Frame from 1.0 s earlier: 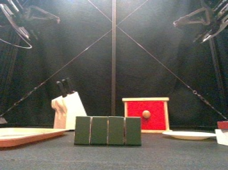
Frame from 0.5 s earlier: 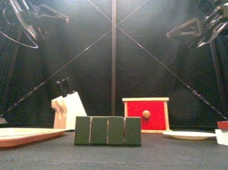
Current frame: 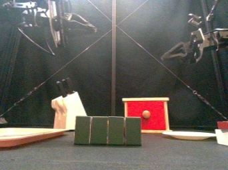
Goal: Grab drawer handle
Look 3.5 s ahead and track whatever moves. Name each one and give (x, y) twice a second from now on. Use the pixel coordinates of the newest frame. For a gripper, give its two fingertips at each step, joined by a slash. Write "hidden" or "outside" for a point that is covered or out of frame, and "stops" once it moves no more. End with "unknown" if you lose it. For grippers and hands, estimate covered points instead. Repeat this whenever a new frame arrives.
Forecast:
left gripper: (97, 30)/(95, 32) (128, 51)/(121, 64) (145, 73)/(136, 87) (149, 89)/(138, 102) (149, 99)/(139, 111) (150, 105)/(140, 117) (150, 107)/(140, 119) (151, 110)/(140, 120)
right gripper: (161, 58)/(162, 60) (160, 75)/(162, 76) (157, 87)/(159, 88) (154, 94)/(156, 95) (153, 97)/(155, 97) stops

